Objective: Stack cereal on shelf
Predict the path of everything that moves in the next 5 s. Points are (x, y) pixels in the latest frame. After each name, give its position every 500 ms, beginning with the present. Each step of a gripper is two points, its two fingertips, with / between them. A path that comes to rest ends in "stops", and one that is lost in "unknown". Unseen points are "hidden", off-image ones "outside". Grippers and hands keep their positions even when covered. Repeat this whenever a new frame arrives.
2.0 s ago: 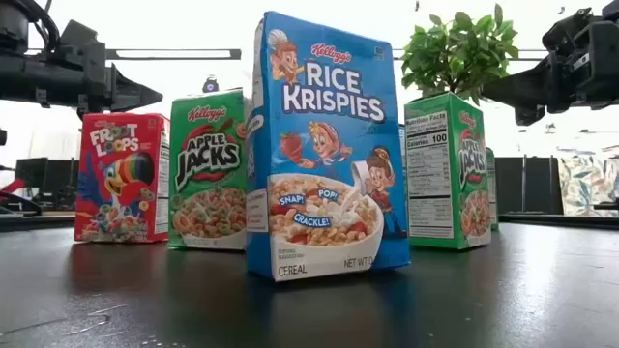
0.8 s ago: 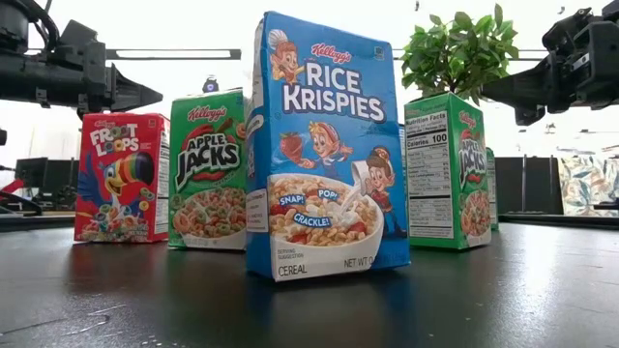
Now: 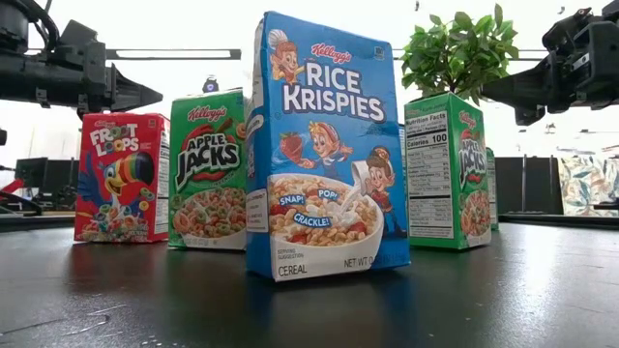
left gripper: (161, 96)/(161, 99) (161, 96)/(161, 99) (161, 96)/(161, 99) (162, 96)/(162, 99) (160, 78)/(160, 81) (152, 35)/(152, 38) (141, 0)/(141, 0) (171, 0)/(171, 0) (195, 0)/(195, 0) (186, 15)/(186, 19) (185, 17)/(185, 21)
right gripper: (481, 89)/(481, 93) (481, 89)/(481, 93) (481, 89)/(481, 93) (480, 89)/(480, 93) (479, 79)/(479, 83) (480, 53)/(480, 57) (481, 15)/(482, 20) (437, 3)/(439, 3) (354, 7)/(355, 13) (312, 6)/(313, 12) (280, 29)/(288, 29)

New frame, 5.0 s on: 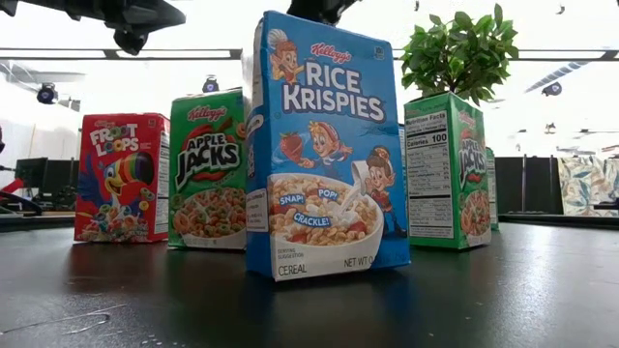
blue cereal box: hidden hidden hidden hidden hidden hidden hidden (240, 72) (248, 89) hidden hidden
left gripper: (185, 17)/(185, 21) (184, 14)/(184, 18) (184, 12)/(184, 15) (184, 12)/(184, 15) (184, 12)/(184, 15) (182, 9)/(182, 13) (171, 0)/(171, 3) (156, 0)/(156, 0) stops
right gripper: (280, 29)/(288, 29) (259, 23)/(277, 46) (244, 35)/(276, 70) (253, 77)/(282, 89) (263, 102)/(282, 104) (267, 99)/(280, 101) (265, 72)/(276, 74) (257, 57)/(266, 60) (266, 77)/(275, 79) (277, 86)/(286, 88) (272, 92)/(282, 94)

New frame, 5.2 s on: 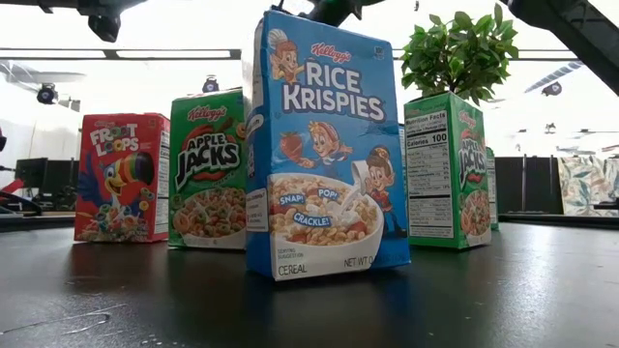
left gripper: (152, 0)/(152, 0) (153, 0)/(153, 0) (154, 0)/(154, 0) (154, 0)/(154, 0) (154, 0)/(154, 0) (158, 0)/(158, 2) (179, 3)/(179, 5) (206, 6)/(204, 9) (232, 9)/(230, 12) (238, 40)/(239, 41) (240, 78)/(245, 77)
right gripper: (271, 95)/(280, 97) (274, 83)/(291, 85) (289, 84)/(304, 86) (298, 97)/(310, 99) (289, 105)/(300, 107) (274, 69)/(284, 71) (294, 56)/(301, 59) (322, 52)/(327, 55) (350, 47)/(353, 51) (357, 46)/(359, 50) (358, 46)/(360, 50)

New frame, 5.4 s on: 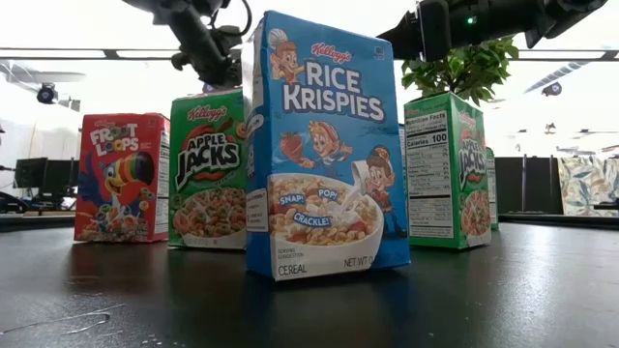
red Froot Loops cereal box: (123, 178) (123, 178) (123, 178) (123, 178) (123, 178) (123, 178) (123, 178) (123, 178) (123, 178) (122, 175) (159, 124)
left gripper: (242, 108)/(250, 106) (214, 112)/(222, 111) (204, 112)/(210, 111) (200, 99)/(205, 99) (200, 82)/(203, 81) (153, 52)/(174, 47) (115, 54)/(143, 38) (121, 95)/(145, 77) (124, 116)/(146, 122) (125, 128)/(142, 129) (159, 86)/(171, 86)

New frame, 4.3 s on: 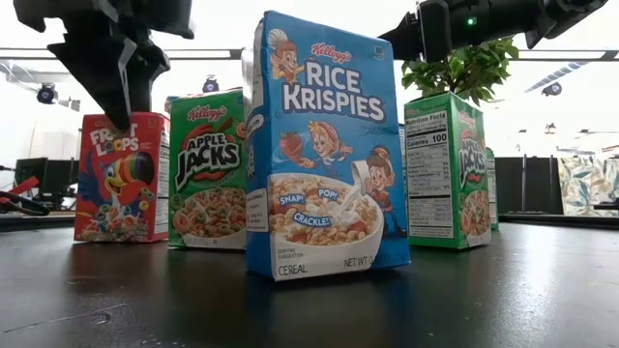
red Froot Loops cereal box: (123, 178) (122, 171) (215, 53) (227, 84) (236, 112) hidden hidden hidden hidden hidden hidden
left gripper: (124, 130)/(142, 130) (127, 126)/(141, 126) (208, 26)/(216, 26) (223, 59)/(230, 58) (236, 89)/(243, 87) (237, 91)/(251, 89) (241, 77)/(255, 75) (233, 93)/(245, 92) (224, 109)/(234, 109) (225, 117)/(235, 117) (227, 119)/(237, 119)

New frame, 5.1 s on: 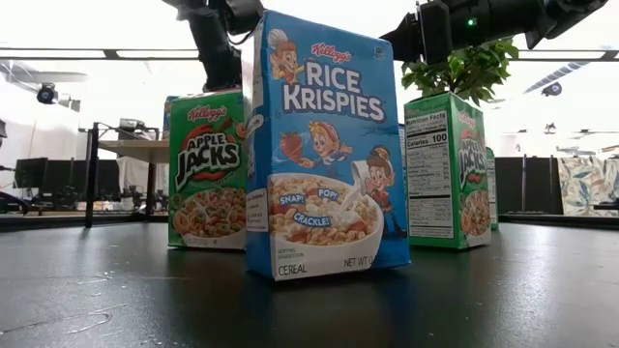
left gripper: (227, 120)/(237, 120) (227, 120)/(237, 120) (222, 116)/(232, 116) (221, 120)/(231, 120) (237, 118)/(245, 116) (240, 118)/(248, 116) (241, 109)/(248, 107) (239, 86)/(244, 83) (217, 66)/(220, 66) (195, 47)/(197, 48) (178, 31)/(178, 34)
right gripper: (360, 46)/(362, 50) (360, 46)/(362, 50) (361, 47)/(363, 51) (361, 47)/(363, 51) (361, 47)/(363, 51) (361, 47)/(363, 51) (361, 47)/(363, 51) (361, 47)/(363, 51) (361, 42)/(364, 46) (362, 36)/(365, 40) (363, 32)/(366, 36)

